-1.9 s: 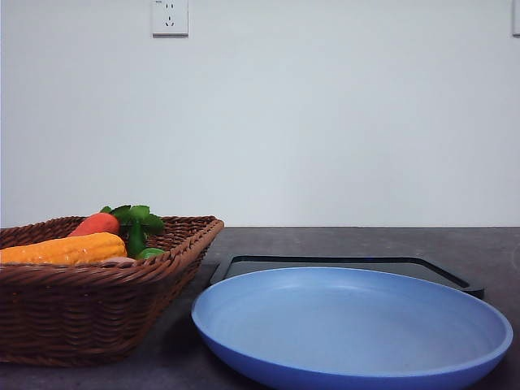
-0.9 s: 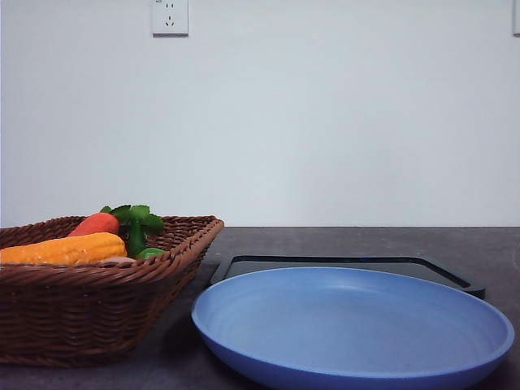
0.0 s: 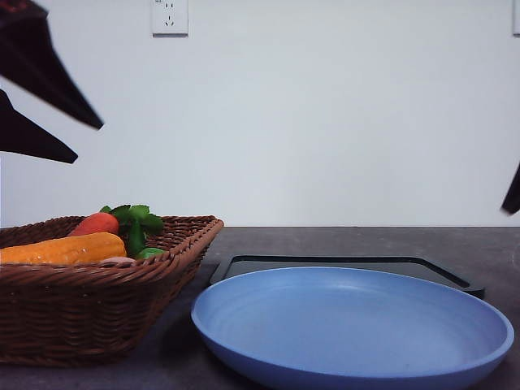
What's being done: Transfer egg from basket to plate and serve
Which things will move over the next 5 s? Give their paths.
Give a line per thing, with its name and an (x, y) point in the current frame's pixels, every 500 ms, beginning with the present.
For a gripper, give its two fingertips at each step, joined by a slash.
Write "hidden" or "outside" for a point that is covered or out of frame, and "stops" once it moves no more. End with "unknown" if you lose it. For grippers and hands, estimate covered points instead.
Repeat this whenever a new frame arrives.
blue plate: (353, 329) (353, 329) (355, 321) (430, 278) (463, 258) (466, 259) (466, 259) (438, 241) (397, 220) (393, 219) (376, 220)
brown egg: (116, 281) (116, 281) (116, 281) (116, 281) (116, 281) hidden (117, 256) (229, 136) (322, 166) (328, 180) (342, 200)
left gripper: (102, 126)/(76, 158) (117, 111)/(87, 154) (120, 107)/(82, 159) (136, 180)/(77, 231) (147, 244)/(81, 281) (140, 276)/(90, 293) (149, 253)/(97, 278) (257, 118)/(218, 164) (358, 156)/(313, 188) (375, 181)/(319, 202) outside
right gripper: (505, 211)/(518, 232) (433, 305)/(463, 323) (451, 298)/(466, 308) outside outside outside outside outside (501, 198)/(513, 210) (513, 206)/(518, 217) (471, 215)/(480, 225)

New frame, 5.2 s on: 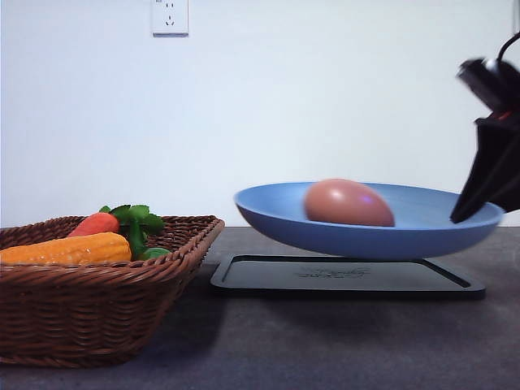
blue plate: (369, 220) (357, 237) (343, 255) (358, 262) stops
brown egg: (349, 208) (349, 228) (349, 249) (370, 256) stops
left gripper: outside outside outside outside (110, 49)/(102, 46) (74, 47)/(67, 47) (6, 44)/(2, 50) outside outside outside outside
right gripper: (453, 219)/(463, 228) (434, 233)/(448, 244) (412, 247)/(432, 261) (450, 227)/(471, 241) (482, 154)/(496, 163) outside outside outside outside outside outside

